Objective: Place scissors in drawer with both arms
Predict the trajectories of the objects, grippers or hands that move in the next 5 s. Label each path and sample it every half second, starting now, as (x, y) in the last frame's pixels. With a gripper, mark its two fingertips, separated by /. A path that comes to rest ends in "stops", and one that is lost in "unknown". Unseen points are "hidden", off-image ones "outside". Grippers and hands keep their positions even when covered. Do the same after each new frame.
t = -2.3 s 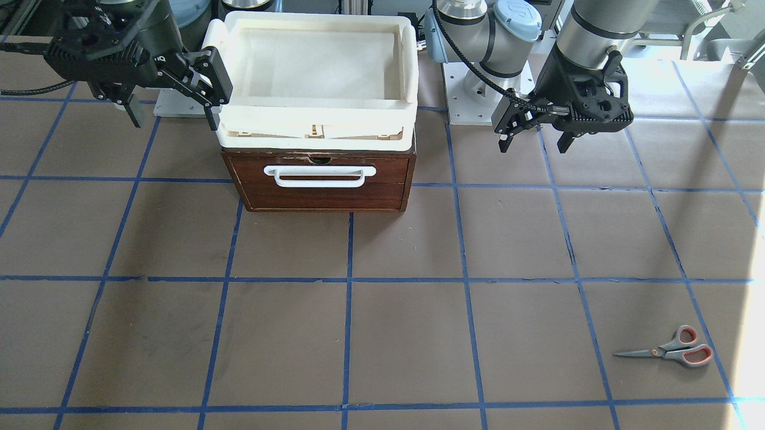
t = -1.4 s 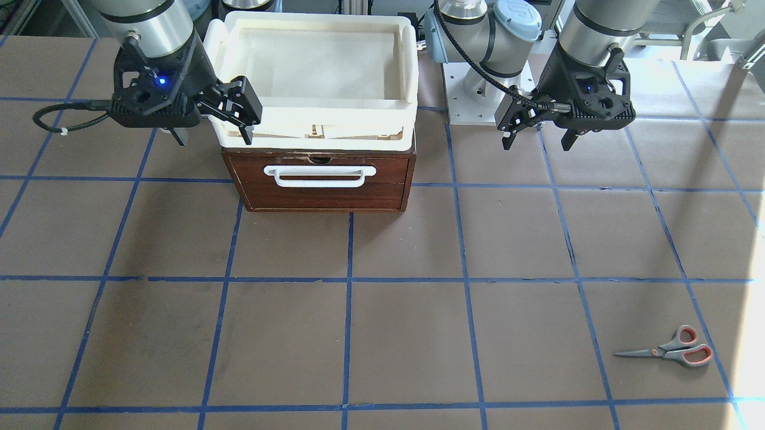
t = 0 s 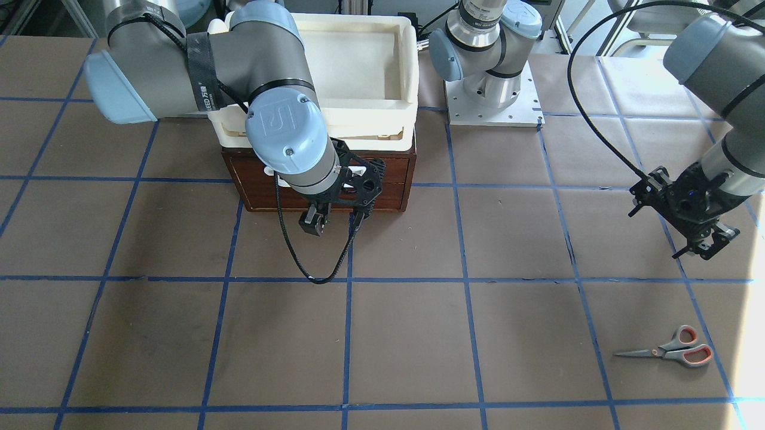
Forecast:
grey and orange scissors: (672, 349) (672, 349) (672, 349) (672, 349) (672, 349) (672, 349) (674, 348) (675, 346) (672, 338) (666, 324) (656, 302)
robot's left gripper: (671, 253)/(631, 216) (678, 294)/(647, 253) (683, 333)/(659, 289) (678, 355)/(657, 312) (669, 367)/(652, 327) (668, 368)/(653, 331) (664, 362)/(654, 337) (668, 358)/(662, 341) (676, 356)/(670, 338) (664, 337)/(657, 318) (653, 313)/(646, 294)
robot's right gripper: (339, 171)/(323, 216) (316, 172)/(317, 218) (313, 169)/(315, 213) (313, 169)/(315, 210) (316, 181)/(318, 219) (319, 196)/(321, 222) (331, 197)/(331, 243) (323, 185)/(323, 232) (320, 175)/(320, 221) (321, 175)/(321, 220) (322, 181)/(321, 226)

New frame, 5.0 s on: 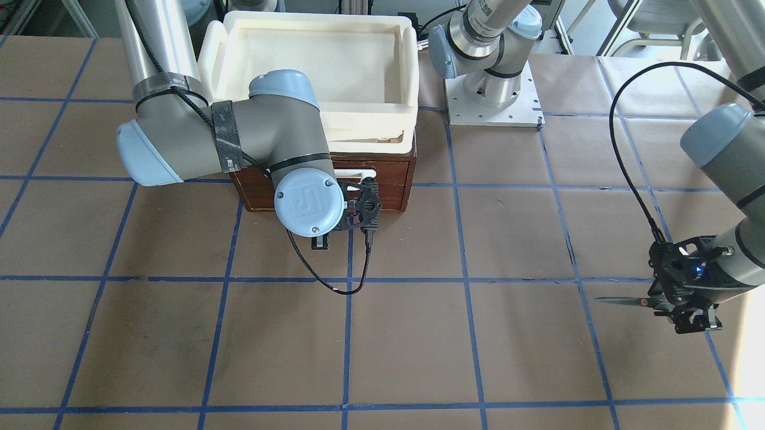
grey and orange scissors: (656, 302) (651, 297) (645, 291) (640, 287) (640, 287) (639, 287) (614, 286) (582, 284) (540, 276) (475, 248) (409, 221)
wooden drawer with white handle: (320, 158) (320, 162) (320, 165) (320, 172) (320, 185) (320, 198) (320, 204) (320, 208) stops
robot's left gripper: (654, 315)/(647, 296) (641, 300)/(634, 281) (639, 299)/(632, 279) (638, 299)/(631, 280) (637, 299)/(630, 280) (634, 299)/(628, 280) (626, 299)/(619, 280) (601, 300)/(593, 281) (537, 289)/(530, 269) (453, 258)/(447, 239) (384, 227)/(382, 209)
robot's right gripper: (321, 180)/(321, 225) (322, 191)/(322, 227) (323, 188)/(322, 229) (325, 198)/(324, 235) (326, 223)/(325, 251) (324, 247)/(323, 277) (324, 266)/(323, 297) (323, 256)/(314, 306) (309, 218)/(279, 269) (275, 129)/(223, 165) (257, 100)/(192, 123)

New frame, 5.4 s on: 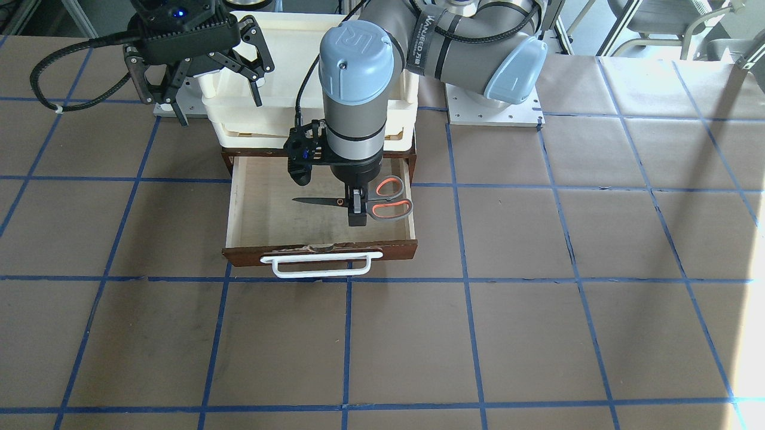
robot's left gripper: (356, 214)/(355, 197) (349, 213)/(348, 197) (346, 217)/(346, 201) (346, 217)/(346, 201) (343, 220)/(337, 180) (365, 214)/(342, 174) (442, 193)/(389, 163) (532, 175)/(471, 166) (585, 171)/(528, 172) (576, 166)/(522, 167) (576, 166)/(521, 167)
robot's right gripper: (257, 104)/(190, 121) (245, 113)/(175, 116) (232, 116)/(161, 113) (233, 118)/(163, 112) (228, 123)/(158, 116) (206, 132)/(136, 123) (214, 133)/(147, 125) (228, 134)/(160, 127) stops

